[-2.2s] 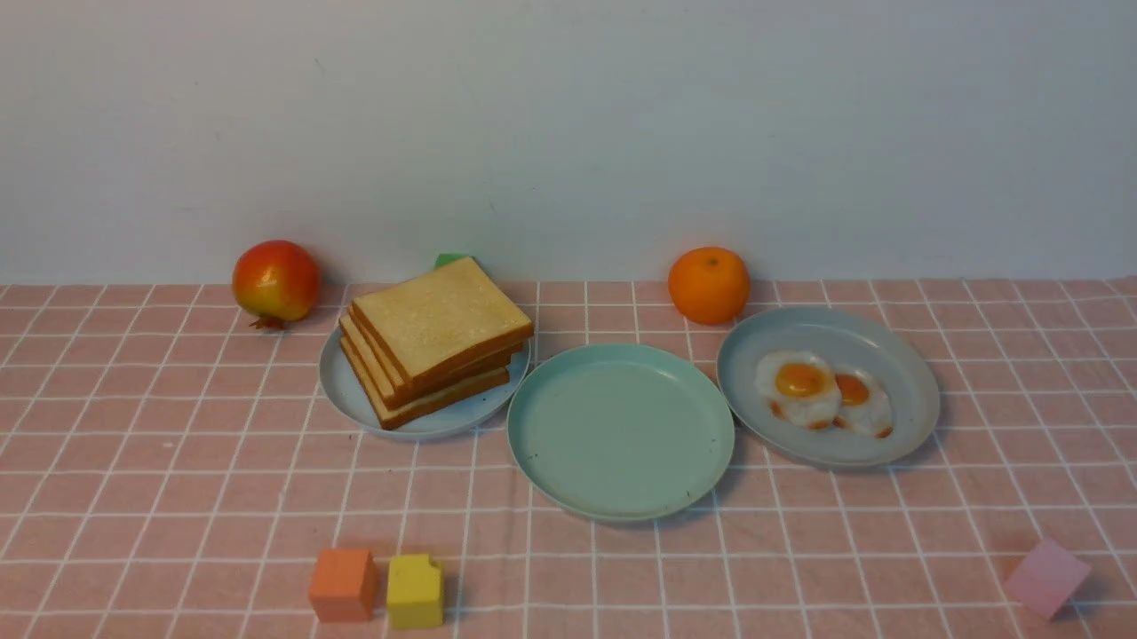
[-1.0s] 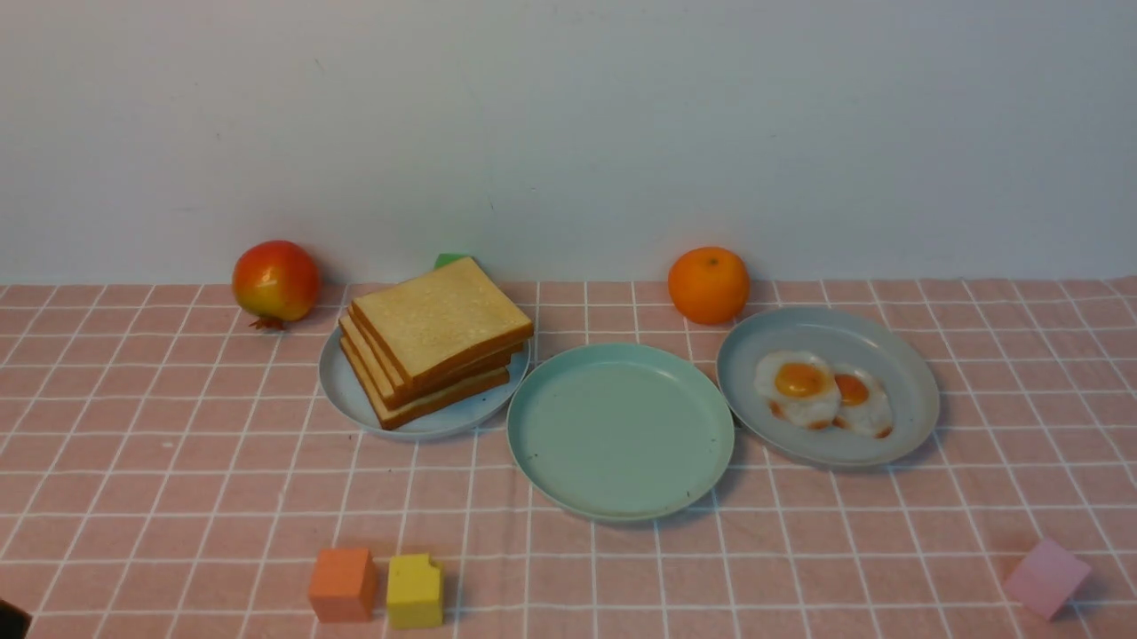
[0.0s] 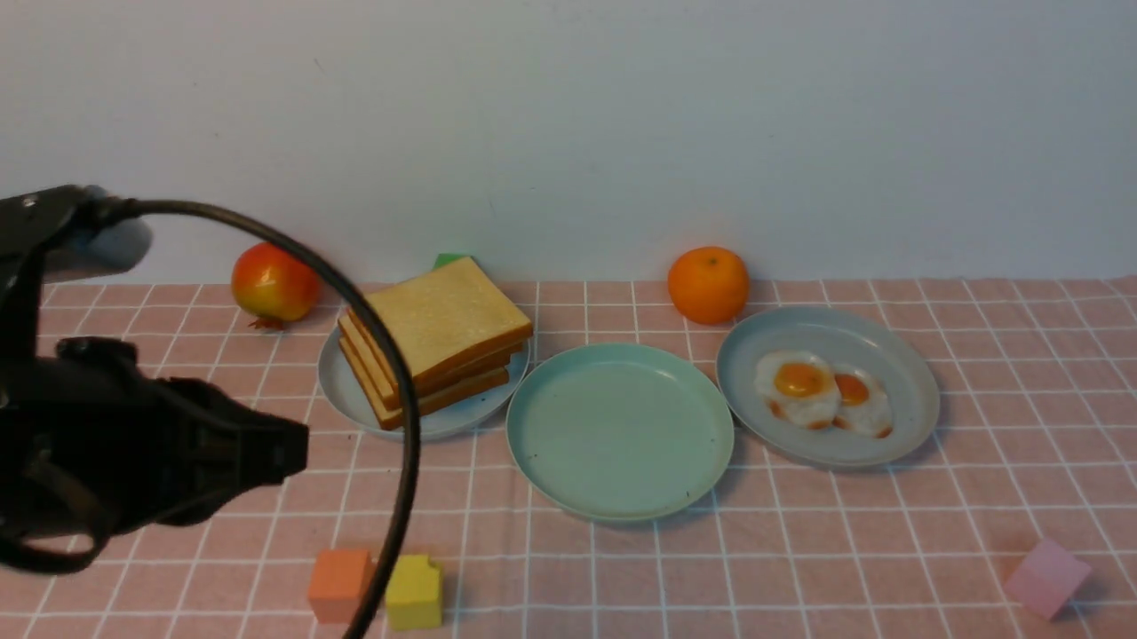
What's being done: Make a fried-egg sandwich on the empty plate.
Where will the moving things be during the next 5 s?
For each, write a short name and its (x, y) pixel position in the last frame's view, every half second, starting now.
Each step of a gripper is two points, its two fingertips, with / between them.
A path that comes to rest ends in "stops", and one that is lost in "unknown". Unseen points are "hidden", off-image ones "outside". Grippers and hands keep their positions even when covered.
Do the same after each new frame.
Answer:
toast slice: (441, 321) (441, 321) (441, 321) (441, 321) (441, 321) (441, 321) (441, 321) (441, 321) (440, 320) (429, 319) (441, 267)
robot's left gripper: (292, 452)/(294, 452) (346, 453)/(347, 453) (475, 401)/(476, 402) (475, 345)/(487, 355) (459, 306)/(491, 342) (460, 316)/(491, 346) (459, 334)/(494, 362) (448, 313)/(482, 338) (450, 327)/(482, 354) (461, 331)/(470, 339) (464, 259)/(467, 262)

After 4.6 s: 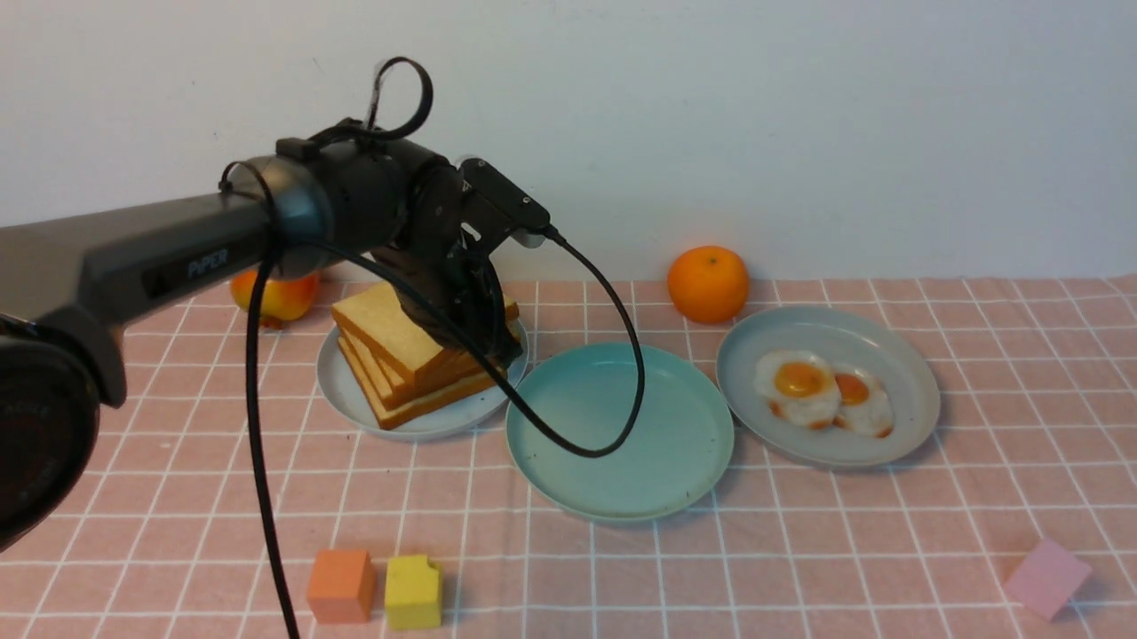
toast slice: (426, 319) (444, 254) (508, 318) (572, 383) (624, 435) stops
robot's left gripper: (463, 333)/(466, 337) (491, 256)/(494, 259) (667, 414)/(669, 417) (652, 432)/(657, 439) (620, 416)/(657, 464) (549, 299)/(551, 300) outside (290, 611)/(291, 613) (297, 589)/(298, 591) stops
robot's right gripper: outside outside outside outside outside (978, 463)/(989, 457) (866, 388)/(885, 386) (775, 381)/(839, 372) (773, 376)/(839, 367) (775, 362)/(843, 357) (773, 380)/(840, 376)

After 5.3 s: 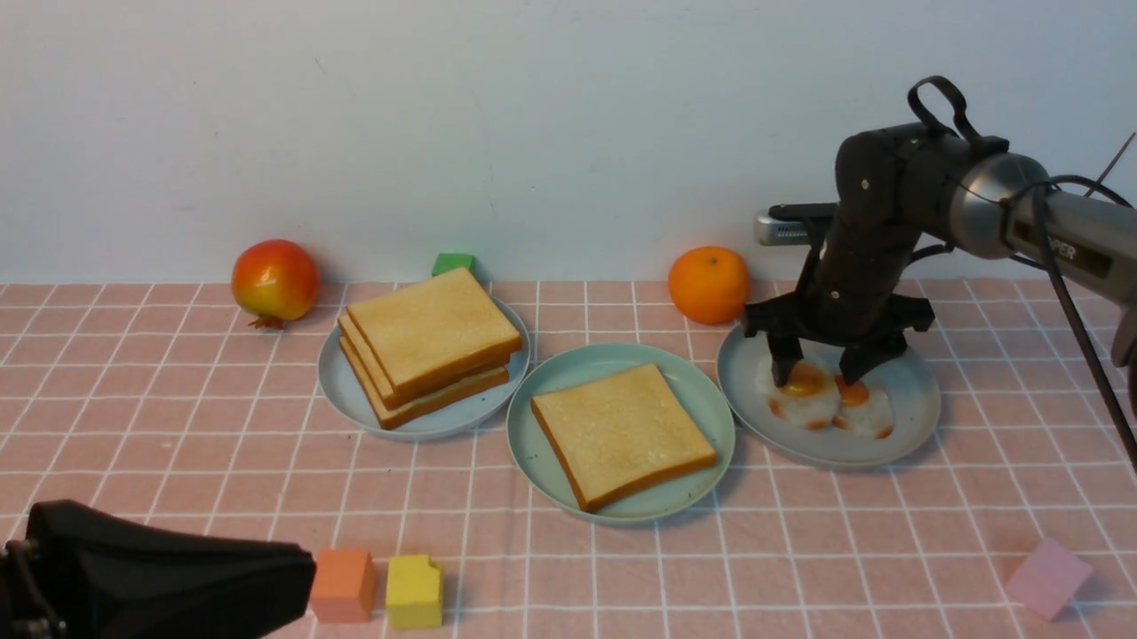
fried egg with dark orange yolk: (853, 399) (853, 399) (853, 399) (853, 399) (853, 398) (853, 398) (853, 398) (853, 398) (852, 396) (847, 387) (847, 377)
robot's left gripper: (298, 581)/(299, 584) (298, 581)/(299, 584) (298, 581)/(299, 584) (298, 581)/(299, 584) (298, 581)/(299, 584) (297, 583)/(299, 586) (294, 590)/(296, 592) (291, 593)/(293, 596) (290, 636)/outside outside outside
robot's right gripper: (777, 379)/(839, 375) (762, 375)/(836, 374) (784, 381)/(837, 377) (781, 382)/(832, 372) (795, 374)/(820, 369) (823, 371)/(823, 371) (823, 411)/(826, 408) (801, 429)/(806, 363) (805, 436)/(804, 370) (800, 428)/(800, 370) (811, 396)/(811, 391)

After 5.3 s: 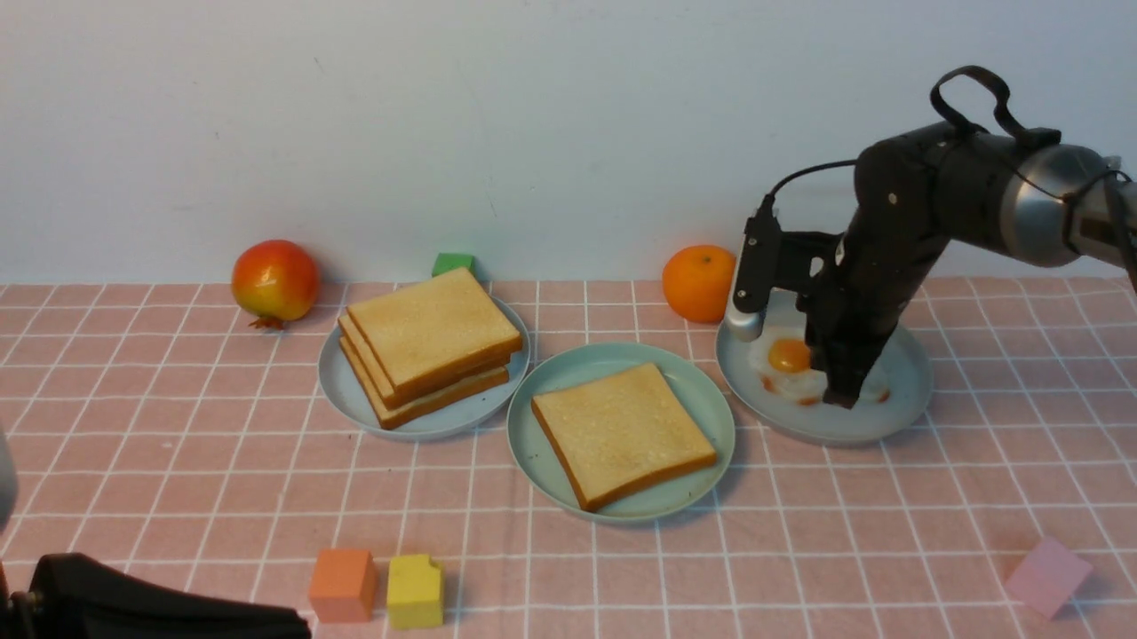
fried egg with yellow-orange yolk: (789, 366) (789, 365) (790, 364) (795, 367) (802, 372) (805, 373) (807, 376) (814, 381) (825, 362) (835, 372) (837, 376)
robot's left gripper: outside (292, 632)/(295, 637) (298, 637)/outside (303, 616)/(306, 621) (307, 600)/(310, 604) (306, 596)/(310, 602) (304, 588)/(309, 596) (302, 586)/(307, 594) stops
robot's right gripper: (820, 365)/(820, 363) (811, 305)/(831, 300) (751, 319)/(820, 303) (759, 331)/(819, 321) (786, 318)/(849, 303) (770, 343)/(826, 322) (759, 356)/(811, 337) (770, 351)/(803, 338) (781, 330)/(814, 317) (819, 294)/(819, 294) (854, 311)/(866, 309)

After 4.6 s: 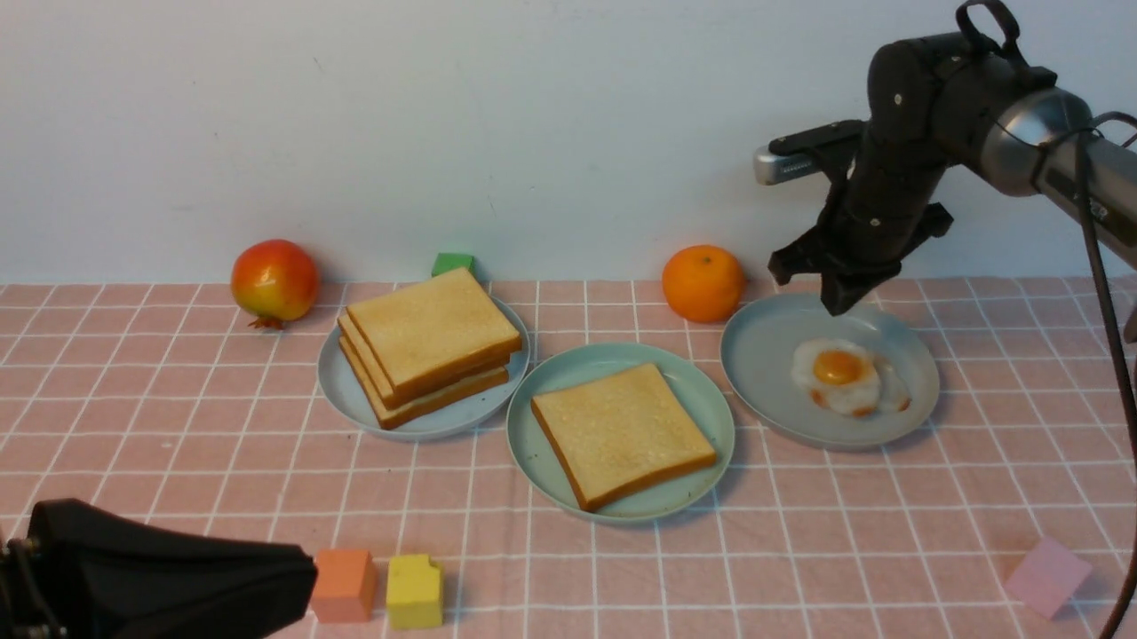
fried egg with yellow-orange yolk: (837, 376) (836, 376) (834, 376) (833, 376) (835, 367) (835, 360) (780, 275) (694, 347) (630, 411) (617, 445) (624, 449)
robot's left gripper: (297, 580)/(302, 589) (294, 588)/(299, 597) (294, 585)/(299, 593) (293, 582)/(300, 592) (287, 576)/(294, 587) (286, 567)/(293, 579) (283, 579)/(290, 590) (265, 592)/(273, 604) (258, 582)/(266, 595) (263, 588)/(272, 603) (278, 577)/(282, 581)
robot's right gripper: (832, 301)/(832, 301) (847, 326)/(882, 323) (821, 364)/(893, 361) (798, 321)/(862, 323) (796, 354)/(867, 356) (815, 338)/(854, 336) (768, 231)/(777, 232) (668, 308)/(676, 309) (579, 360)/(587, 362) (591, 393)/(610, 396) (687, 307)/(736, 297)

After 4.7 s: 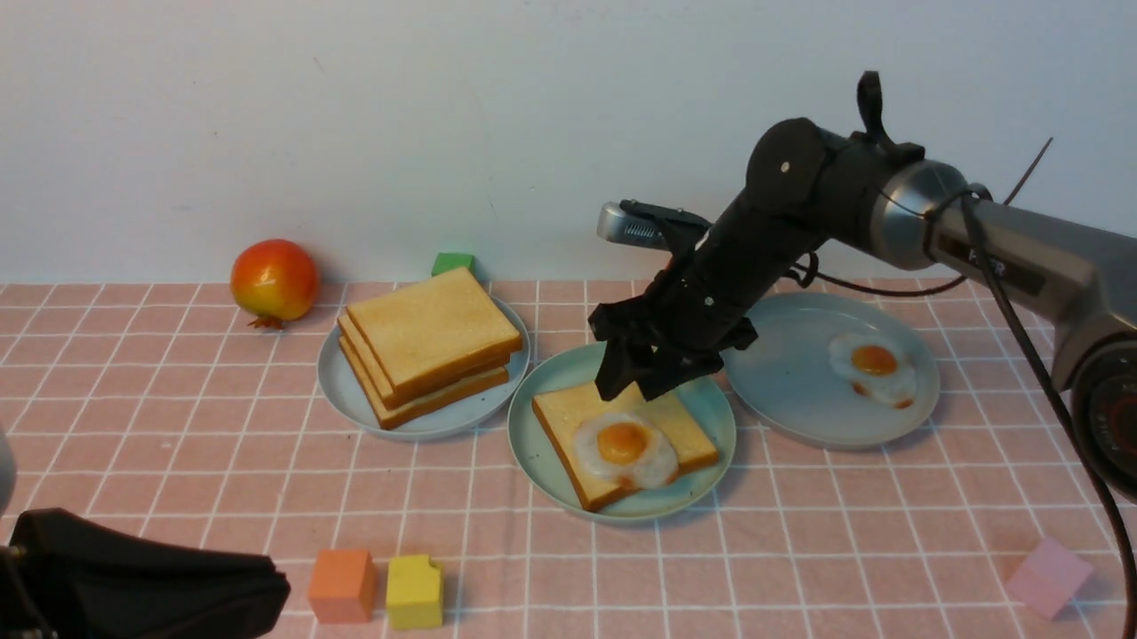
toast slice: (433, 332) (433, 332) (433, 332) (433, 332) (433, 332) (441, 302) (451, 260) (601, 376) (624, 413) stops
robot's left gripper: (263, 588)/(273, 604) (309, 515)/(311, 516) (413, 366)/(414, 367) (436, 344)/(467, 368) (445, 343)/(468, 367) (461, 353)/(463, 354) (478, 261)/(480, 262) (651, 409)/(652, 411) (651, 441)/(652, 443) (653, 452)/(654, 453) (646, 426)/(665, 463)
robot's right gripper: (598, 388)/(634, 388) (766, 253)/(790, 249) (1002, 457)/(1005, 455) (1077, 474)/(1081, 471) (1074, 477)/(1079, 474) (1060, 488)/(1067, 483) outside outside outside stops

